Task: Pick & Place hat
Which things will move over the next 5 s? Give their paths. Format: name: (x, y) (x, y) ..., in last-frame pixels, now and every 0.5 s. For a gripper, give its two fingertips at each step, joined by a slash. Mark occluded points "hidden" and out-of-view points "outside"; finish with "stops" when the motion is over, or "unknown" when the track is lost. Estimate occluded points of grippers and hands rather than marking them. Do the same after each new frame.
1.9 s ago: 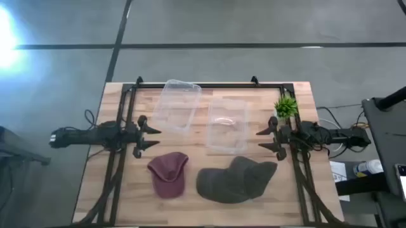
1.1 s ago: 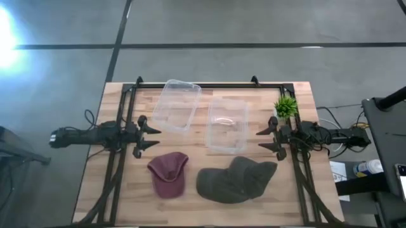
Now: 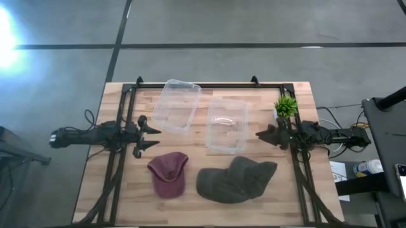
maroon cap: (168, 174) (168, 174) (168, 174) (168, 174) (168, 174) (168, 174) (173, 173) (173, 172) (171, 155) (172, 99) (176, 96)
robot's left gripper: (161, 133)/(160, 142) (161, 133)/(160, 142) (156, 125)/(151, 128) (160, 125)/(157, 126) (160, 174)/(161, 179) (149, 189)/(151, 195) (157, 181)/(159, 186) (159, 181)/(161, 187) (161, 188)/(162, 194) (161, 169)/(163, 176) (160, 166)/(162, 172)
robot's right gripper: (258, 137)/(255, 134) (259, 129)/(256, 130) (250, 147)/(253, 145) (256, 161)/(261, 156) (237, 173)/(242, 169) (205, 184)/(211, 180) (184, 179)/(191, 177) (184, 177)/(188, 176) (185, 164)/(185, 164) (192, 97)/(193, 97) (191, 102)/(192, 102)

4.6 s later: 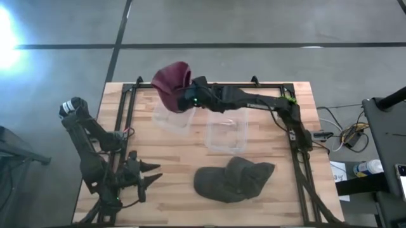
maroon cap: (172, 86) (177, 98) (182, 110) stops
dark gray cap: (223, 181) (223, 181) (223, 181) (223, 181) (224, 181) (227, 181) (222, 166) (220, 118) (222, 85) (225, 100) (224, 104)
dark gray cap: (251, 181) (251, 181) (251, 181) (251, 181) (251, 181) (253, 182) (246, 176) (234, 162) (231, 157) stops
clear plastic bin: (227, 125) (227, 125) (227, 125) (227, 125) (227, 125) (227, 125) (227, 122) (225, 110) stops
robot's left gripper: (160, 167)/(162, 174) (160, 166)/(162, 172) (162, 163)/(165, 170) (179, 178)/(181, 182) (190, 178)/(193, 180) (204, 179)/(207, 182) (205, 175)/(205, 175) (195, 129)/(195, 129) (213, 105)/(213, 105) (220, 112)/(223, 115) (211, 142)/(214, 147)
robot's right gripper: (190, 92)/(190, 92) (191, 103)/(193, 102) (205, 124)/(211, 119) (233, 175)/(240, 171) (240, 186)/(247, 184) (239, 190)/(246, 188) (241, 185)/(247, 182) (251, 173)/(257, 170) (256, 178)/(263, 175) (260, 180)/(266, 177) (257, 172)/(263, 168)

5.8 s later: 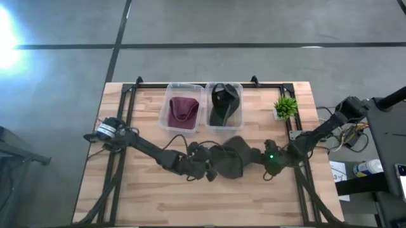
dark gray cap: (224, 104) (224, 104) (224, 104) (224, 104) (223, 110) (221, 116) (221, 120) stops
dark gray cap: (231, 157) (229, 156) (227, 159) (232, 102) (226, 106) (220, 111) (216, 113) stops
clear plastic bin: (225, 108) (225, 108) (225, 108) (225, 108) (223, 112) (222, 116) stops
robot's left gripper: (215, 153)/(218, 157) (217, 156)/(220, 160) (217, 154)/(220, 158) (181, 119)/(186, 124) (178, 122)/(183, 127) (180, 131)/(184, 136) (181, 137)/(186, 142) (192, 147)/(193, 152) (195, 137)/(195, 141) (176, 131)/(175, 135) (164, 131)/(162, 136)
robot's right gripper: (249, 159)/(254, 161) (239, 158)/(243, 159) (237, 161)/(237, 160) (246, 109)/(246, 109) (230, 107)/(230, 107) (229, 118)/(230, 119) (226, 113)/(233, 112) (237, 141)/(240, 135) (255, 153)/(255, 146) (256, 151)/(256, 144) (262, 144)/(261, 135)

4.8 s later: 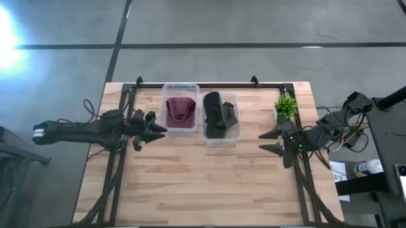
robot's left gripper: (167, 130)/(165, 134) (160, 132)/(158, 136) (159, 130)/(156, 134) (159, 129)/(158, 133) (159, 129)/(158, 133) (155, 127)/(153, 131) (153, 126)/(151, 130) (161, 134)/(159, 138) stops
robot's right gripper: (259, 147)/(258, 139) (267, 142)/(265, 134) (263, 134)/(263, 127) (260, 132)/(260, 126) (259, 133)/(259, 126) (262, 127)/(262, 121) (263, 116)/(265, 110) stops

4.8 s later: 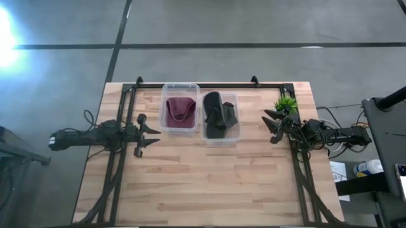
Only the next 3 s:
robot's right gripper: (262, 117)/(264, 111) (262, 118)/(264, 112) (260, 140)/(259, 133) (258, 142)/(257, 134) stops

